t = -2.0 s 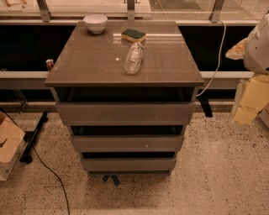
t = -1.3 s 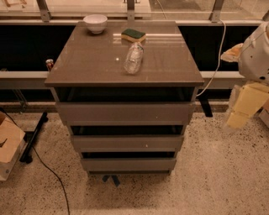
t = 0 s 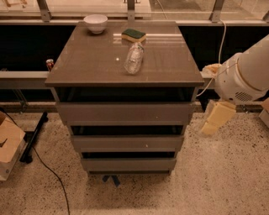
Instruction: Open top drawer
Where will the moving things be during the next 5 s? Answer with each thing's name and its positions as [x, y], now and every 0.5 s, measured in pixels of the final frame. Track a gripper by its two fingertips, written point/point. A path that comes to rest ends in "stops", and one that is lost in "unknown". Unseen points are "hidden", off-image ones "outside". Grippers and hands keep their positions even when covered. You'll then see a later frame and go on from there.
robot gripper with yellow fingers: [202, 135]/[203, 71] [193, 135]/[197, 74] [185, 135]/[192, 78] [176, 136]/[187, 82] [167, 138]/[183, 87] [160, 136]/[178, 90] [154, 134]/[173, 93] [148, 131]/[166, 92] [144, 128]/[160, 92] [143, 124]/[154, 95] [145, 116]/[150, 101]

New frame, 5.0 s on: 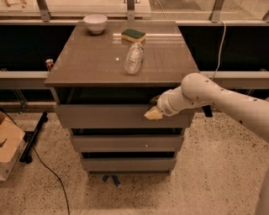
grey top drawer: [126, 108] [125, 110] [125, 110] [125, 110] [125, 110] [125, 111] [125, 113] [125, 115] [125, 116] stops
robot gripper with yellow fingers: [145, 116]/[150, 101] [146, 116]/[150, 104] [146, 116]/[150, 104] [145, 121]/[150, 103] [144, 133]/[153, 99] [146, 130]/[152, 105] [148, 126]/[151, 113] [149, 129]/[151, 115] [149, 133]/[153, 115] [150, 138]/[155, 113] [150, 142]/[158, 110]

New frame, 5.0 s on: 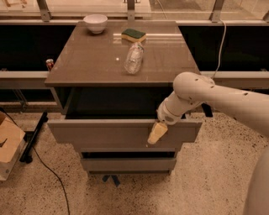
grey top drawer: [125, 117] [125, 122] [125, 124] [124, 125] stops
robot gripper with yellow fingers: [150, 142]/[158, 110] [150, 154]/[158, 120] [150, 151]/[156, 128] [150, 153]/[156, 130] [150, 158]/[159, 127] [151, 162]/[161, 125] [152, 164]/[162, 126] [152, 163]/[161, 127] [152, 159]/[158, 131] [152, 157]/[158, 133] [152, 155]/[157, 134]

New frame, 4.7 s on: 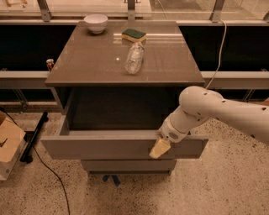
grey top drawer: [124, 126] [124, 126] [124, 126] [124, 126] [124, 126] [124, 126] [124, 126] [124, 126] [124, 128] [124, 130] [124, 133]
robot gripper with yellow fingers: [152, 156]/[158, 134] [152, 154]/[157, 134] [152, 153]/[157, 135] [152, 155]/[157, 134] [152, 160]/[160, 130] [153, 164]/[163, 125] [155, 164]/[163, 121] [157, 161]/[163, 122] [162, 157]/[166, 132] [165, 156]/[168, 140] [166, 159]/[169, 144]

